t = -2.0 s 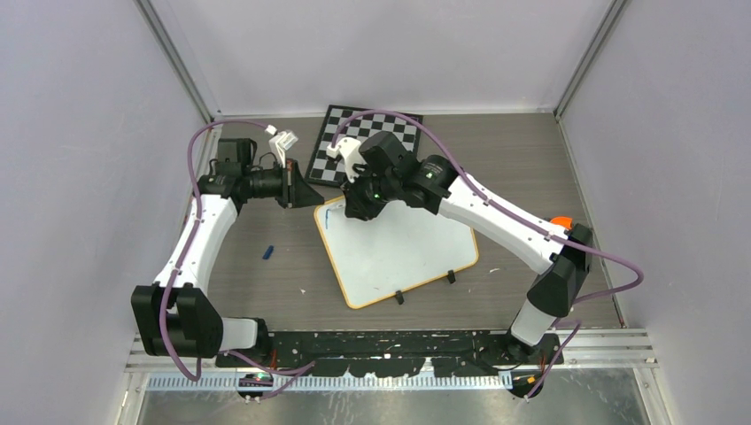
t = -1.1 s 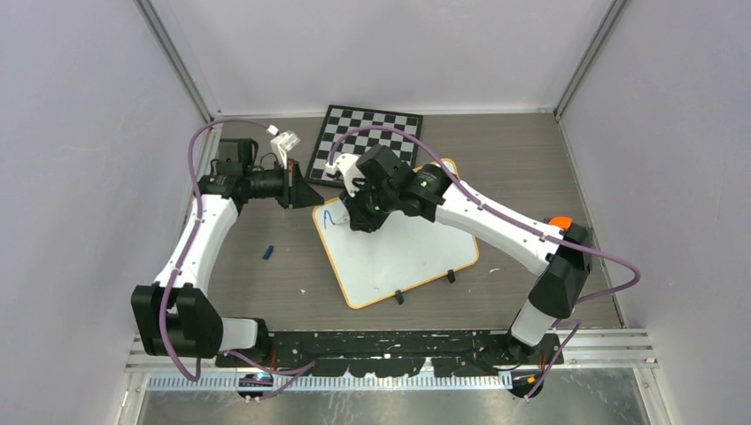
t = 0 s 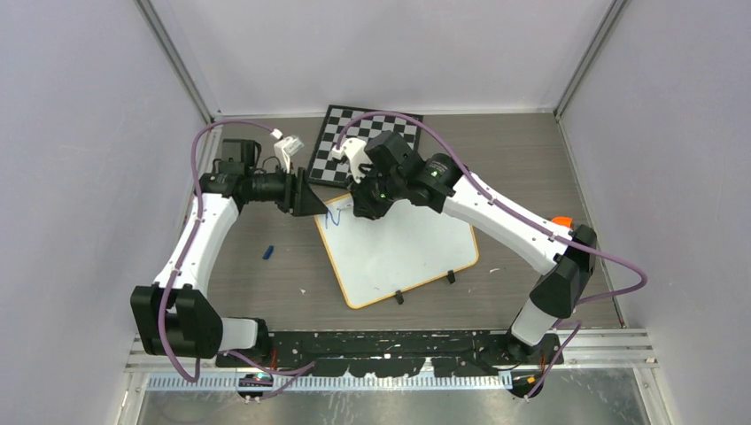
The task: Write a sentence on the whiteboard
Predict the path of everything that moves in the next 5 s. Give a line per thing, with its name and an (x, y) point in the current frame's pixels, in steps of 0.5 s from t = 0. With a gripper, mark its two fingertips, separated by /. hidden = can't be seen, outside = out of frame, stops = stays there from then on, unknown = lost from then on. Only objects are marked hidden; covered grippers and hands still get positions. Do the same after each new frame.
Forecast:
white marker with blue tip: (361, 207) (368, 210) (371, 214) (371, 212) (370, 213) (370, 215) (370, 213) (370, 210) (370, 211) (371, 217) (377, 213)
robot's right gripper: (357, 212)/(359, 209) (361, 216)/(363, 213) (367, 221)/(369, 218) (367, 219)/(369, 217) (366, 220)/(368, 218) (368, 221)/(370, 218) (373, 216)/(375, 214) (371, 213)/(373, 211) (366, 216)/(368, 213) (369, 224)/(370, 221) (375, 220)/(376, 217)

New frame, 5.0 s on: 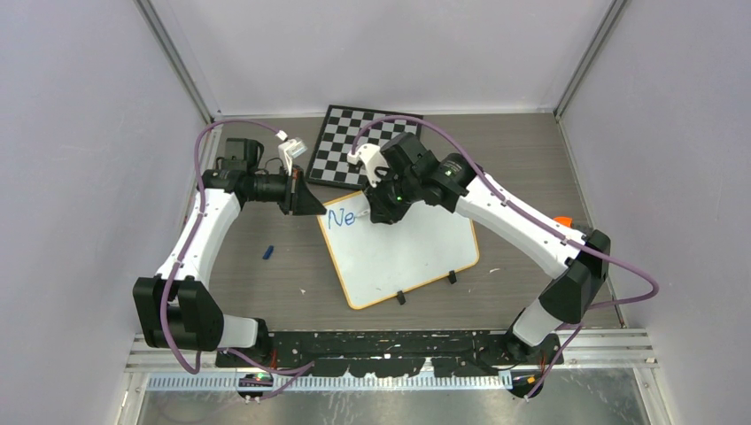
white marker with blue tip: (378, 212) (379, 206) (383, 211) (384, 206) (387, 208) (389, 204) (389, 202) (397, 206) (406, 201) stops
robot's right gripper: (375, 218)/(377, 215) (375, 211)/(378, 208) (382, 219)/(384, 216) (380, 206)/(382, 204) (385, 218)/(387, 215) (385, 204)/(388, 201) (385, 209)/(387, 206) (393, 216)/(395, 213) (404, 208)/(407, 205) (402, 203)/(405, 201) (398, 207)/(400, 205)

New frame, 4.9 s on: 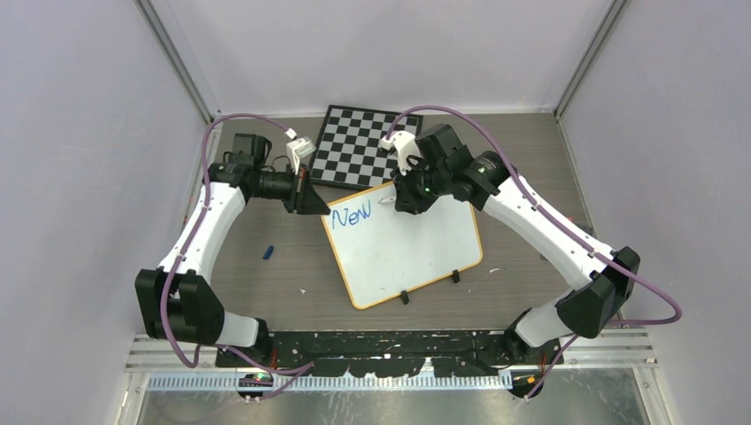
white marker with blue tip: (401, 201) (405, 207) (407, 199) (409, 201) (411, 205) (410, 199) (412, 203) (415, 207) (420, 201) stops
robot's right gripper: (398, 207)/(401, 204) (402, 214)/(405, 212) (404, 197)/(407, 195) (406, 206)/(409, 204) (409, 213)/(411, 211) (408, 204)/(410, 201) (412, 206)/(415, 204) (412, 214)/(415, 211) (416, 208)/(418, 206) (418, 205)/(420, 203) (416, 200)/(418, 198)

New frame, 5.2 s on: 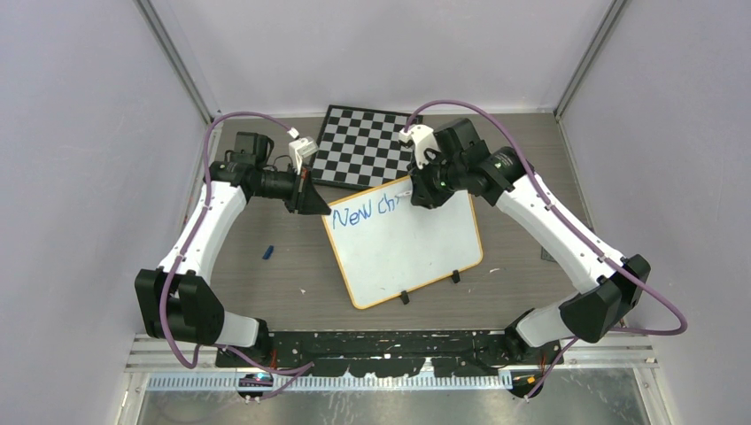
white marker with blue tip: (418, 195) (419, 200) (422, 192) (423, 195) (424, 198) (425, 194) (426, 200) (427, 195) (429, 195) (432, 193) (436, 189)
robot's right gripper: (415, 200)/(417, 198) (415, 206)/(418, 204) (418, 198)/(421, 196) (418, 204)/(421, 202) (421, 201)/(424, 199) (422, 198)/(424, 196) (424, 207)/(426, 205) (423, 200)/(426, 197) (425, 199)/(427, 197) (426, 205)/(429, 203) (432, 197)/(435, 195)

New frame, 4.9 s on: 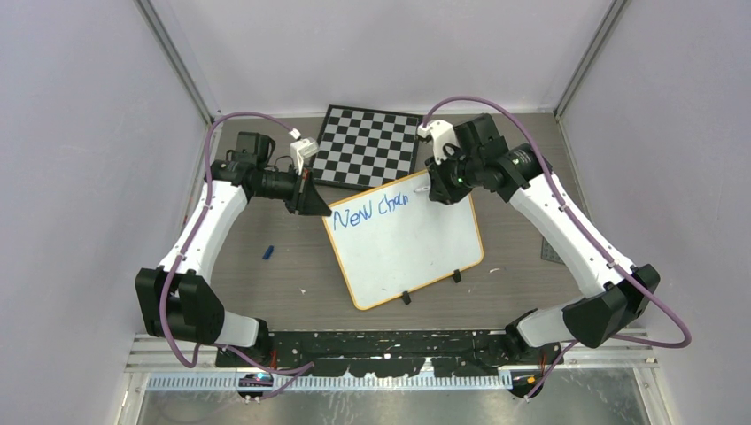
white marker with blue tip: (437, 189) (435, 188) (432, 194) (437, 195) (440, 192) (443, 187) (443, 185) (440, 187) (443, 196) (450, 188) (452, 181)
robot's right gripper: (432, 197)/(434, 195) (431, 195)/(434, 193) (429, 201)/(431, 199) (434, 202)/(436, 200) (434, 199)/(437, 197) (442, 194)/(445, 192) (440, 191)/(443, 189) (436, 195)/(439, 193) (441, 201)/(443, 199) (446, 194)/(449, 192) (448, 186)/(451, 184)

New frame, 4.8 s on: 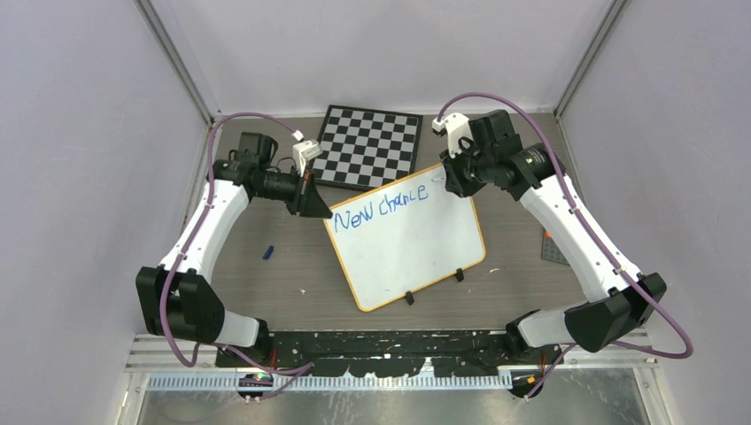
white marker with blue tip: (453, 181) (449, 182) (451, 186) (454, 192) (439, 208) (418, 226) (400, 239) (389, 242) (388, 244) stops
robot's right gripper: (448, 187)/(451, 185) (444, 188)/(447, 186) (447, 192)/(450, 190) (454, 197)/(457, 195) (442, 208)/(444, 206) (415, 231)/(417, 228) (394, 244)/(396, 241) (382, 244)/(384, 241) stops

